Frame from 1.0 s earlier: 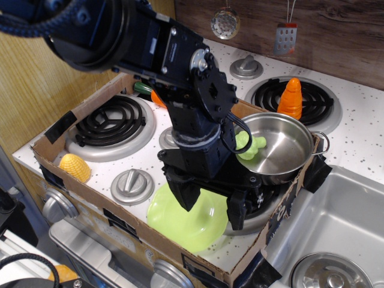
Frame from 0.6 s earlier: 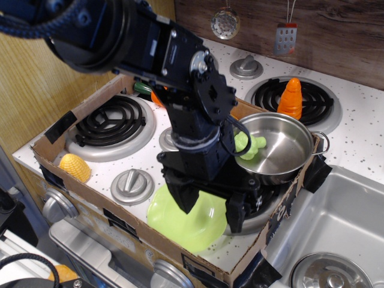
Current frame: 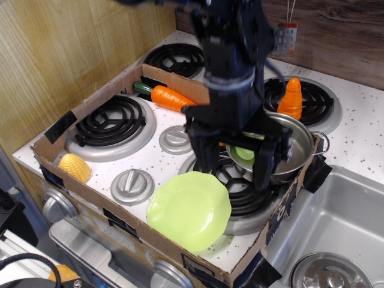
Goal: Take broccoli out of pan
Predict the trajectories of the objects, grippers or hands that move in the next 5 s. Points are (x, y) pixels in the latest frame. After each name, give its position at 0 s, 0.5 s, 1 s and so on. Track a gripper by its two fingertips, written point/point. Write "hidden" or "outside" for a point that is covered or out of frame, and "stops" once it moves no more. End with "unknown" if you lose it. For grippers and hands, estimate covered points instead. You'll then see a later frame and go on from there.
green toy broccoli: (249, 145) (249, 145) (249, 145) (249, 145) (251, 149) (251, 147) (238, 118) (225, 89) (170, 88) (142, 130) (141, 153)
black robot gripper: (207, 172)/(260, 189) (225, 148)/(274, 164) (229, 141)/(275, 158) (234, 142)/(275, 158) (236, 150)/(271, 163) (235, 152)/(263, 162) (220, 124)/(252, 133) (206, 96)/(240, 104) (153, 95)/(185, 103) (128, 139)/(158, 145) (128, 155)/(159, 160)

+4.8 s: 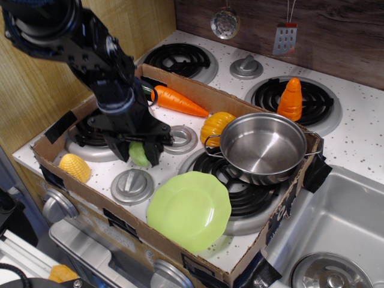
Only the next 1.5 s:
green toy broccoli: (139, 153) (143, 154) (148, 155) (151, 155)
black robot gripper: (125, 161)/(154, 165) (132, 146)/(166, 153) (139, 131)/(179, 141) (145, 119)/(188, 132)

